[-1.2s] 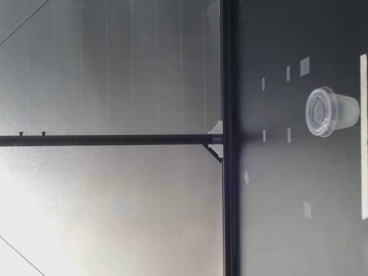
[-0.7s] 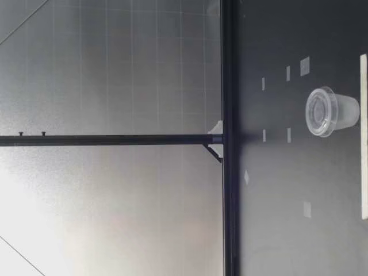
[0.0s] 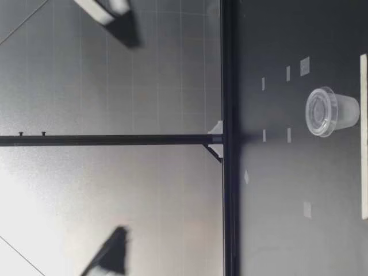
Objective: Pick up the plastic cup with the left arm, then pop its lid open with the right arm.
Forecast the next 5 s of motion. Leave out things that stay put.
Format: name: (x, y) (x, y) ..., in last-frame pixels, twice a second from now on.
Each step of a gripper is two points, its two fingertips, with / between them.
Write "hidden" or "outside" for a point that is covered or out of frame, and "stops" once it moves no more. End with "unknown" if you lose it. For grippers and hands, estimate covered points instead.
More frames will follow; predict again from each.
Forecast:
clear plastic cup with lid: (332, 112) (332, 112) (332, 112) (332, 112) (332, 112) (334, 109) (324, 112) (269, 122) (111, 141) (118, 135) (129, 137)
left gripper: (125, 228)/(120, 227) (210, 194)/(195, 194) (294, 159)/(270, 161) (331, 138)/(302, 143) (356, 121)/(323, 129) (357, 110)/(326, 117) (347, 108)/(318, 115) (292, 116)/(270, 122) (126, 128)/(120, 132) (134, 120)/(129, 125) (146, 121)/(140, 126)
right gripper: (138, 47)/(132, 47) (216, 73)/(210, 73) (294, 100)/(289, 99) (311, 104)/(306, 103) (313, 103)/(308, 102) (325, 97)/(318, 97) (314, 93)/(308, 95) (254, 82)/(260, 84) (94, 53)/(148, 60) (82, 100)/(139, 115) (53, 89)/(111, 108)

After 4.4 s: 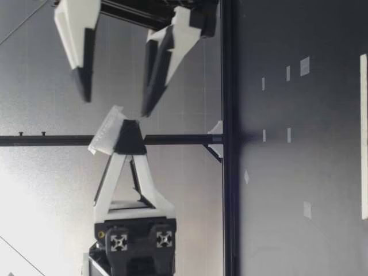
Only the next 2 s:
clear plastic cup with lid: (116, 135) (127, 136) (138, 138) (149, 140) (149, 140)
left gripper: (132, 120)/(127, 125) (144, 121)/(138, 126) (156, 121)/(149, 126) (168, 121)/(160, 126) (168, 121)/(160, 126)
right gripper: (87, 102)/(145, 116) (58, 91)/(117, 109) (30, 81)/(88, 102) (1, 71)/(60, 95) (29, 72)/(78, 93)

